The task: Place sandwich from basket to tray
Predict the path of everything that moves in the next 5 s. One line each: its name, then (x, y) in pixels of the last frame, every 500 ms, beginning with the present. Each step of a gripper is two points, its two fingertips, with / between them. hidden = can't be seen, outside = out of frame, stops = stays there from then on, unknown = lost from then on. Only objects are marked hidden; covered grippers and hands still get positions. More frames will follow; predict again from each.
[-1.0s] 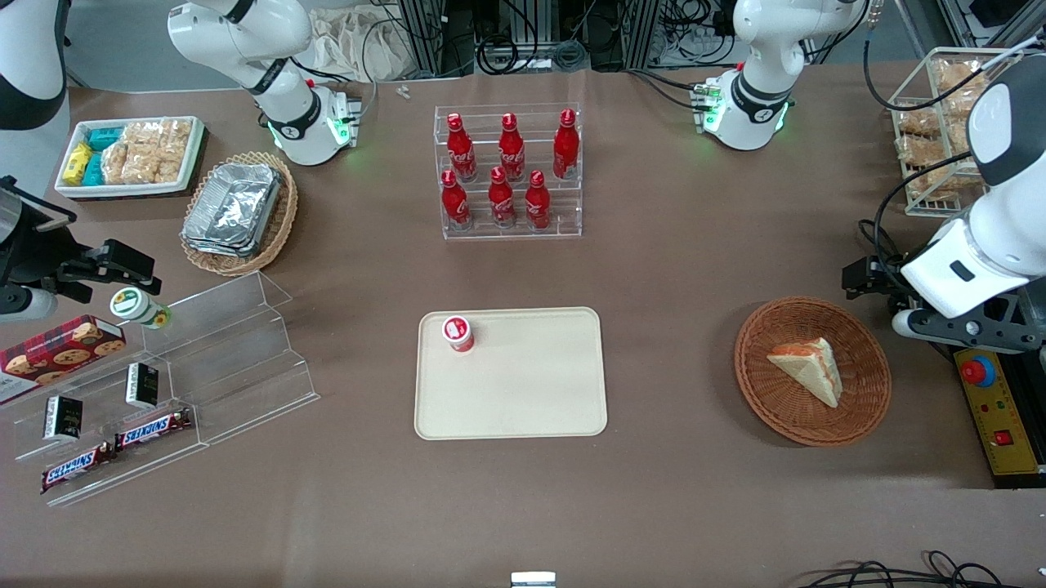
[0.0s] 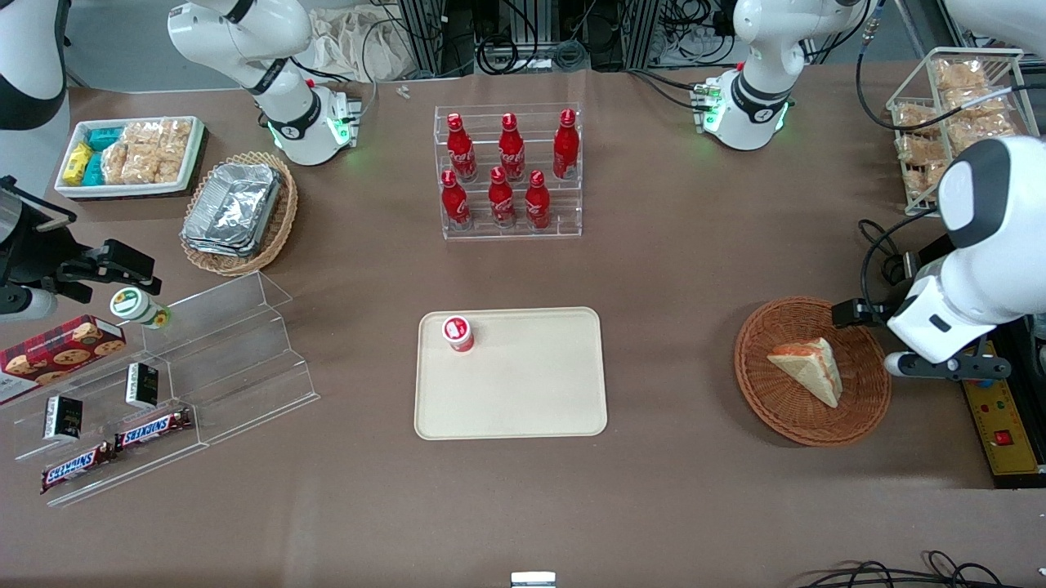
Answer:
triangular sandwich: (811, 367) (811, 367) (811, 367) (811, 368) (815, 370) (825, 374) (808, 358) (718, 340) (605, 345) (577, 363) (577, 370)
gripper: (837, 325)/(896, 327) (822, 349)/(871, 338) (803, 362)/(841, 341) (793, 376)/(824, 349) (795, 382)/(812, 364) (814, 378)/(824, 367) (858, 351)/(867, 343) (727, 325)/(738, 321) (591, 335)/(602, 335) (571, 353)/(581, 354) (571, 360)/(580, 361)

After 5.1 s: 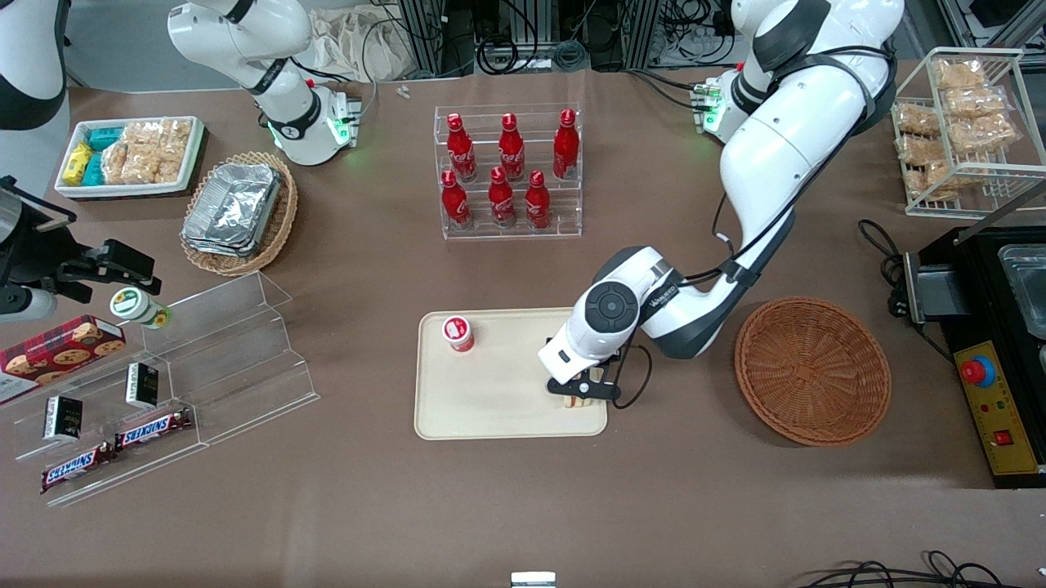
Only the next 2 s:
gripper: (568, 361)/(582, 362) (556, 364)/(599, 368) (602, 370)/(651, 369) (729, 346)/(784, 344) (806, 321)/(867, 324)

